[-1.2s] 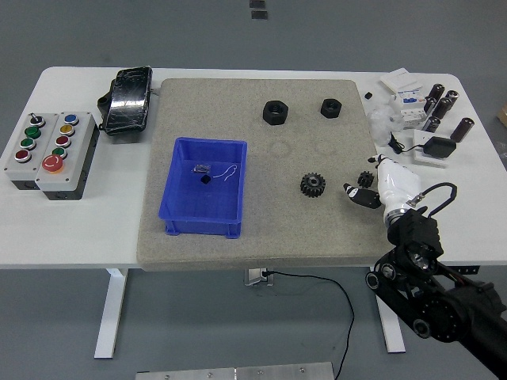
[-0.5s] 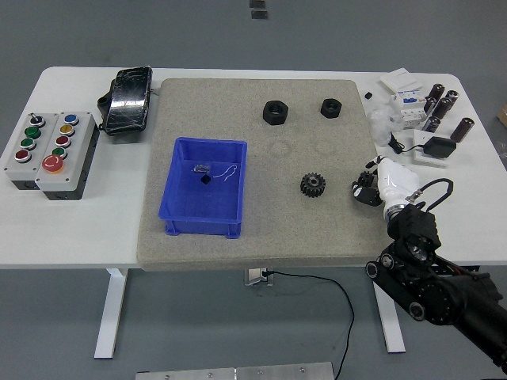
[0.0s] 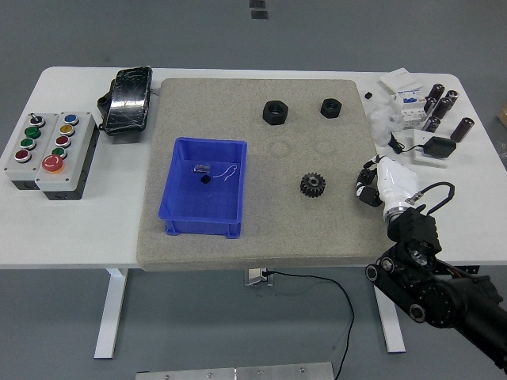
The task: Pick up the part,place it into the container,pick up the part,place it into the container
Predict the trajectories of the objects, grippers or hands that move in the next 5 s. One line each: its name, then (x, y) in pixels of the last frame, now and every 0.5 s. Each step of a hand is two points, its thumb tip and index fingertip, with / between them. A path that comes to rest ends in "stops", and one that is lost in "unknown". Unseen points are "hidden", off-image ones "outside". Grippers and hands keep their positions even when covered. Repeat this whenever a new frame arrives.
small black gear: (367, 177) (296, 158) (222, 177) (205, 204) (178, 211) stops
large black gear: (313, 184) (313, 184) (313, 184) (313, 184) hidden (313, 184) (312, 185) (309, 180) (248, 168) (213, 183) (200, 193)
white and black robot hand: (359, 184)/(365, 167) (292, 168)/(294, 146) (223, 178)/(220, 156) (237, 182)/(234, 163) (276, 173)/(280, 154) (293, 196)/(307, 169) (301, 193)/(308, 172) (299, 191)/(305, 167) (240, 184)/(243, 154) (209, 198)/(207, 167) (207, 203)/(204, 172)

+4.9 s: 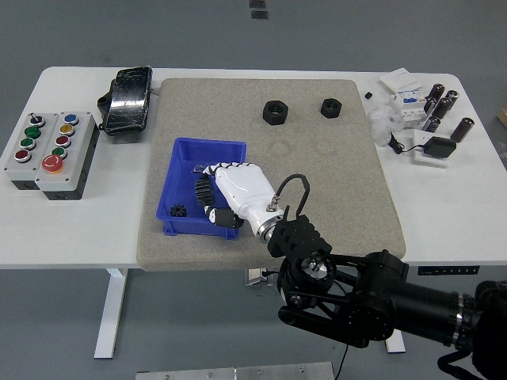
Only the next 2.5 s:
large black gear: (204, 192) (185, 197) stops
white and black robot hand: (207, 207)/(202, 175) (226, 182)/(227, 156) (317, 145)/(328, 123) (420, 137)/(443, 120) (472, 119)/(491, 123) (474, 116)/(489, 122)

